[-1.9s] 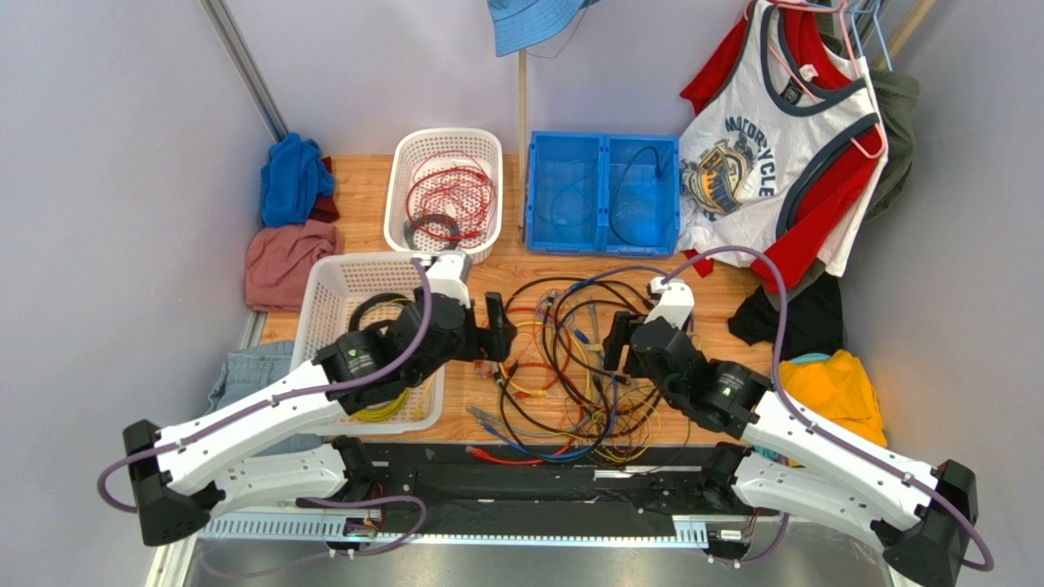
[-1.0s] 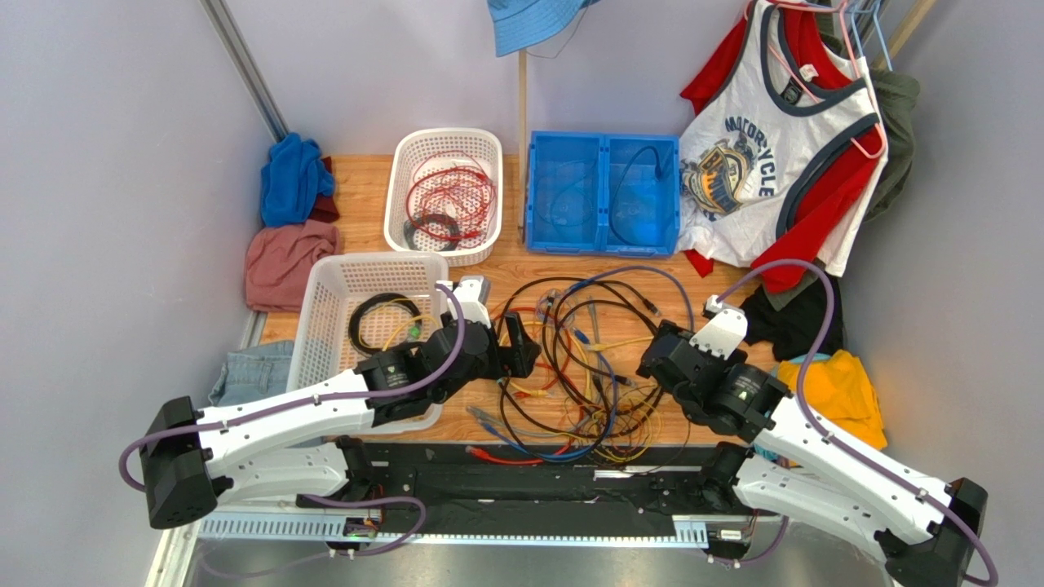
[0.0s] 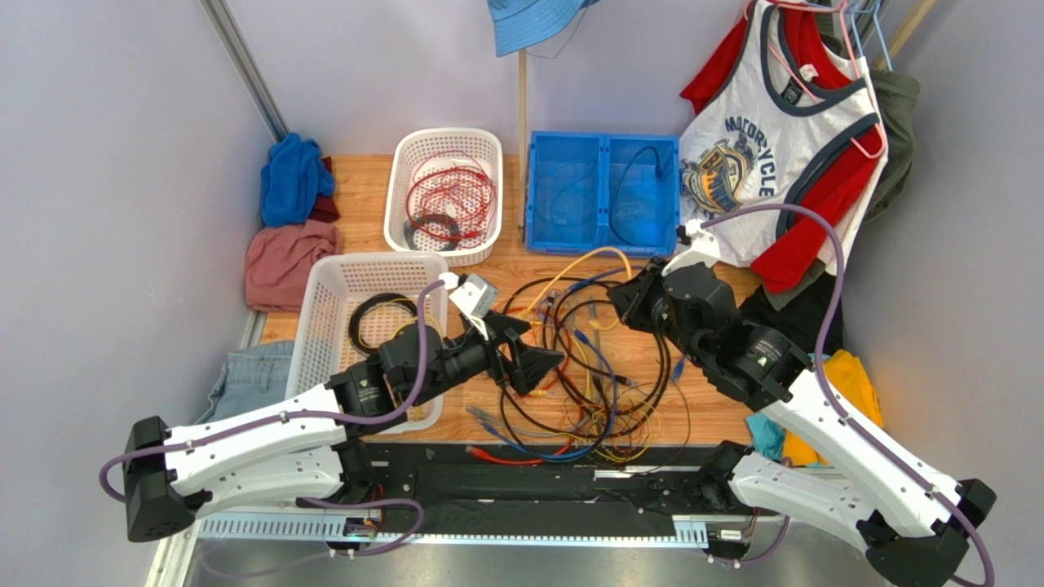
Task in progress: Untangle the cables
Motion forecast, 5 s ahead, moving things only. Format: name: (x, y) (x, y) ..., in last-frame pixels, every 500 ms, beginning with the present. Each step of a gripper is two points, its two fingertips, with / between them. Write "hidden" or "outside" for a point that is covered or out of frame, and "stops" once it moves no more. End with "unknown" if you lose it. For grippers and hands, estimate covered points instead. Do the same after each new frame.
yellow ethernet cable: (577, 290) (571, 320) (571, 333) (515, 297) (408, 293) (379, 323) (366, 323) stops
robot's left gripper: (531, 326)/(563, 354) (530, 306)/(567, 334) (523, 303)/(560, 325) (499, 295)/(499, 295) (366, 313)/(366, 313) (345, 353)/(375, 326) (415, 330)/(452, 316) (482, 354)/(518, 354) (496, 340)/(504, 339) (502, 335)/(524, 334) (511, 337)/(511, 337)
robot's right gripper: (613, 290)/(613, 290) (588, 309)/(588, 309) (593, 328)/(593, 328) (590, 336)/(615, 328) (606, 343)/(634, 340) (609, 346)/(636, 342) (591, 352)/(619, 350) (588, 366)/(613, 364) stops

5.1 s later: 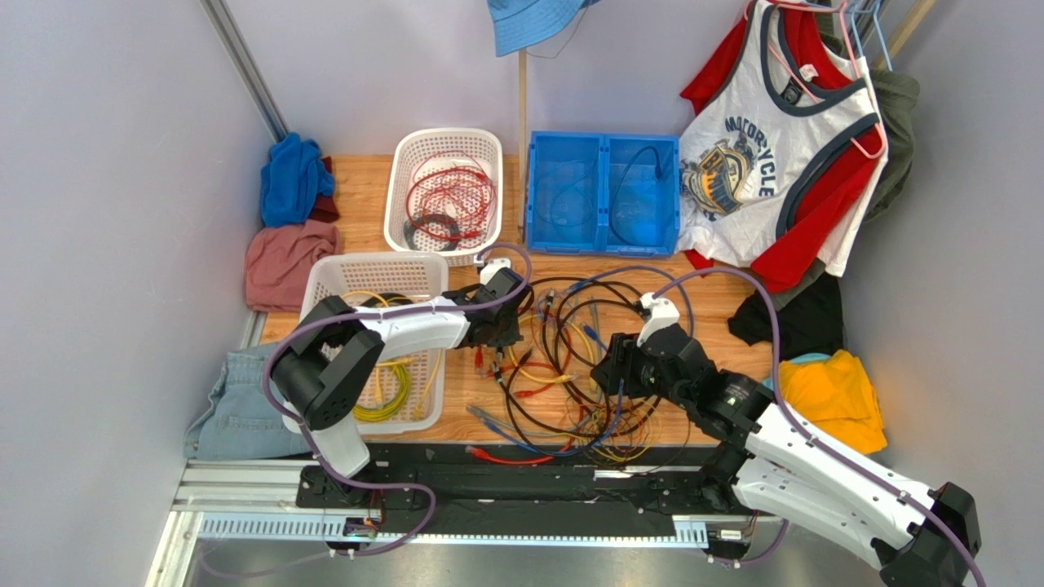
yellow ethernet cable: (545, 349) (524, 257) (519, 280) (572, 289) (585, 294) (575, 296) (543, 287) (459, 285) (380, 325) (385, 356) (379, 359)
thin light blue wire coil: (555, 315) (548, 310) (526, 331) hidden hidden hidden hidden (525, 333) stops
robot's left gripper: (510, 337)/(510, 337) (487, 246)/(487, 246) (487, 257)/(487, 257) (541, 261)/(541, 261) (553, 260)/(553, 260) (541, 260)/(541, 260) (518, 257)/(518, 257) (356, 265)/(356, 265) (353, 328)/(353, 328) (314, 332)/(361, 308) (452, 331)/(498, 333)
robot's right gripper: (592, 372)/(616, 369) (595, 370)/(619, 366) (603, 361)/(626, 357) (574, 363)/(598, 354) (548, 369)/(566, 359) (590, 357)/(590, 357) (604, 374)/(620, 370) (610, 368)/(635, 363) (603, 368)/(626, 363) stops

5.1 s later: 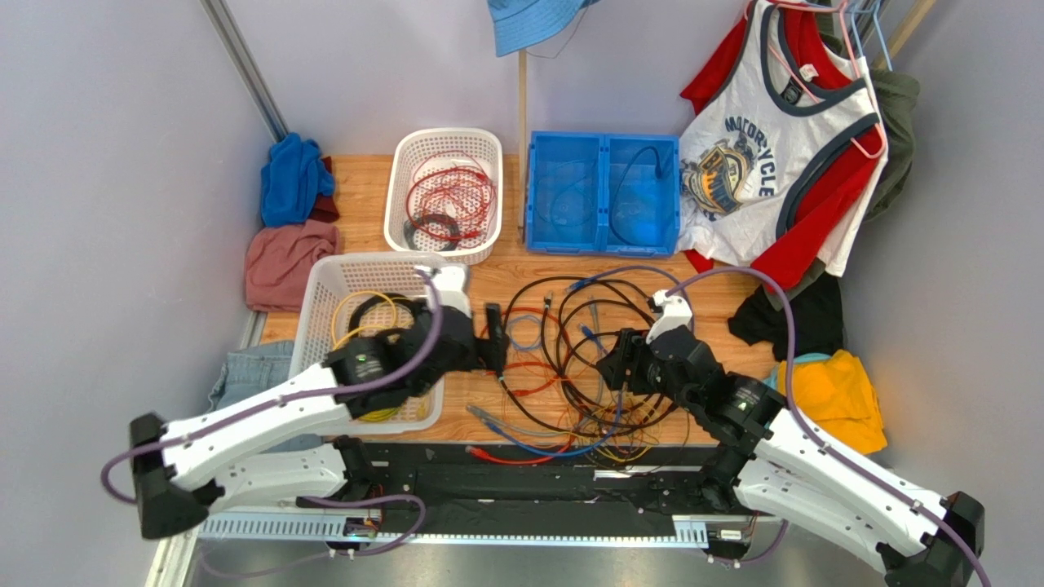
thin red-orange wire: (600, 419) (600, 419) hidden hidden hidden hidden (568, 391) (564, 408) stops
robot's left gripper: (459, 335)/(506, 339) (487, 383)/(531, 393) (480, 392)/(521, 396) (480, 394)/(521, 397) (479, 394)/(521, 397) (476, 392)/(517, 393) (456, 377)/(495, 374) stops
robot's right gripper: (598, 364)/(624, 362) (577, 405)/(600, 397) (558, 436)/(574, 424) (571, 434)/(584, 425) (576, 432)/(582, 428) (566, 410)/(566, 410) (555, 321)/(555, 321) (615, 328)/(634, 327) (540, 389)/(562, 374) (531, 415)/(548, 401) (540, 406)/(540, 406)

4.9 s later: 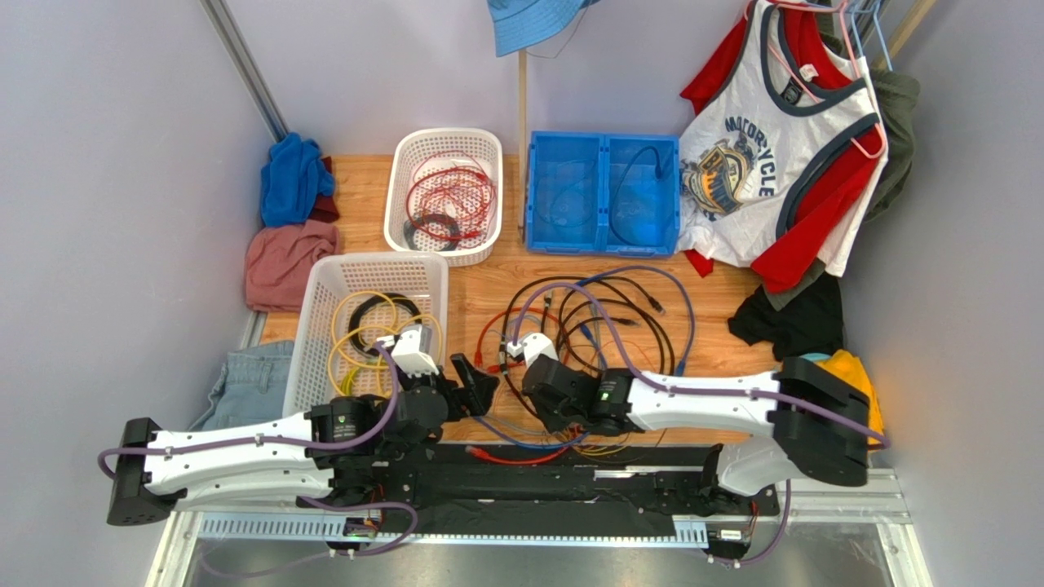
thin red-orange wire: (564, 408) (563, 372) (583, 344) (610, 316) (617, 296) (617, 303) (615, 305) (534, 291) (489, 248) (450, 199) (433, 157)
robot's left gripper: (457, 382)/(496, 378) (445, 368)/(485, 365) (435, 344)/(473, 344) (404, 302)/(446, 303) (544, 328)/(583, 361) (599, 326)/(632, 369) (618, 336)/(618, 336) (549, 263)/(549, 263) (481, 188)/(481, 188) (433, 111)/(433, 111) (426, 71)/(426, 71)
robot's right gripper: (539, 411)/(539, 411) (539, 319)/(539, 319) (576, 303)/(576, 303) (633, 273)/(633, 273) (629, 244)/(629, 244) (624, 267)/(624, 267) (621, 276)/(621, 276) (657, 304)/(673, 296) (627, 334)/(657, 322) (618, 346)/(646, 334) (604, 353)/(631, 339)

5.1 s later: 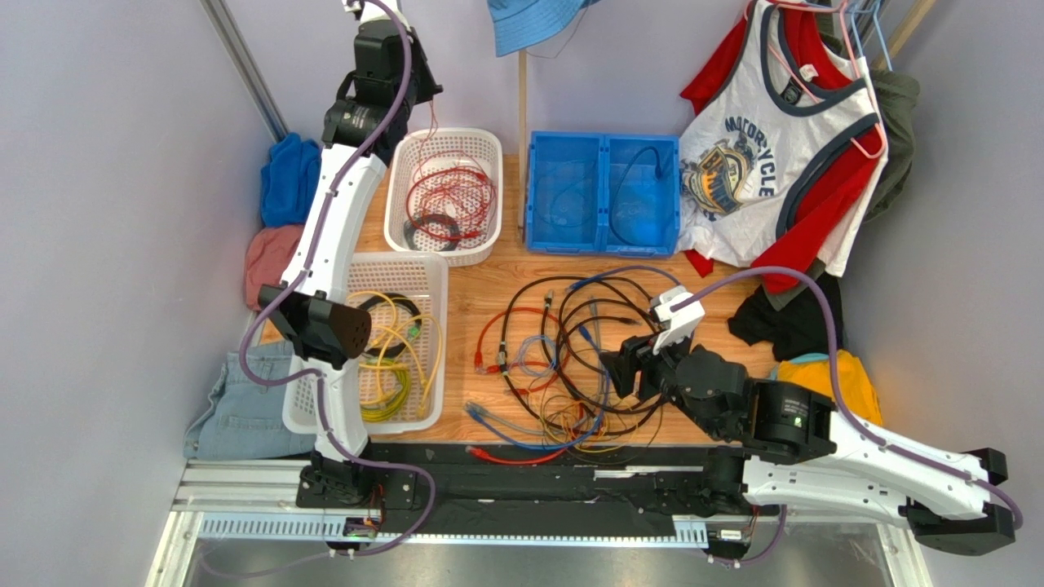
thin red-orange wire: (431, 150) (451, 187) stops
thin light blue wire coil: (537, 355) (537, 355) (537, 355) (537, 355) (537, 355) (537, 355) hidden (551, 313) (551, 321) (553, 341) (553, 346)
black cable: (607, 351) (607, 351) (607, 351) (607, 351) (607, 351) (607, 350) (600, 336) (606, 306) (607, 315) (604, 335) (609, 349)
robot's left gripper: (424, 71)/(424, 71) (427, 126)/(455, 119) (460, 140)/(513, 141) (505, 326)/(547, 338) (538, 343)/(567, 348) (552, 346)/(565, 347) (546, 316)/(546, 316) (556, 264)/(556, 264) (551, 296)/(551, 296) (545, 308)/(560, 313) (531, 324)/(554, 333)
robot's right gripper: (602, 355)/(629, 341) (598, 355)/(625, 342) (604, 350)/(632, 340) (602, 373)/(627, 366) (609, 373)/(633, 369) (615, 373)/(640, 370) (620, 371)/(644, 367) (612, 364)/(637, 357) (624, 353)/(648, 344) (626, 351)/(655, 343) (643, 356)/(670, 351)

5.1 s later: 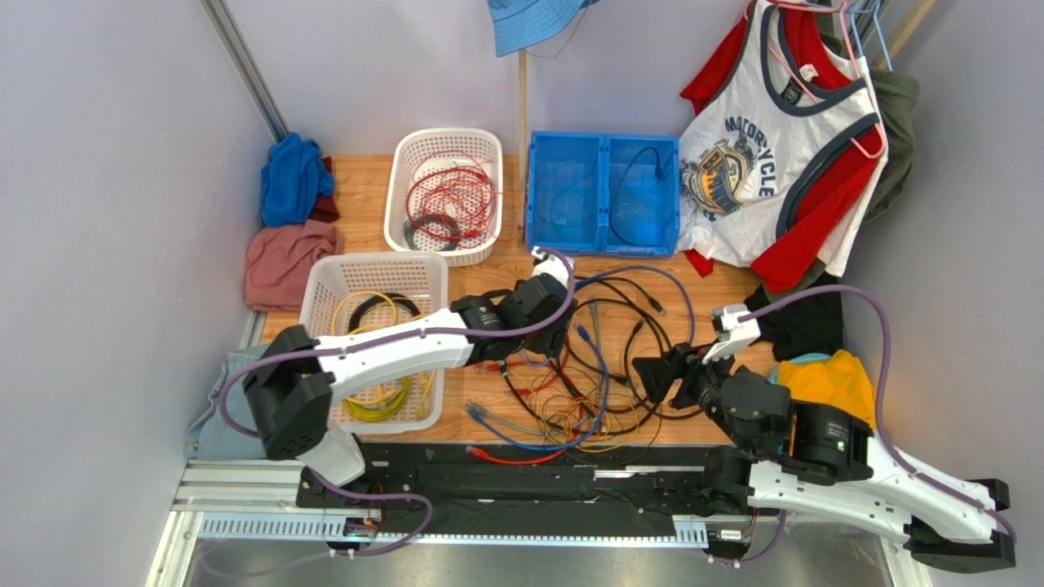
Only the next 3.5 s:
thin light blue wire coil: (553, 346) hidden hidden hidden (559, 206) stops
robot's left gripper: (533, 328)/(560, 338) (543, 346)/(555, 351) (541, 340)/(541, 340) (531, 244)/(531, 244) (565, 173)/(565, 173) (574, 181)/(591, 182) (528, 231)/(571, 241) (438, 368)/(479, 373)

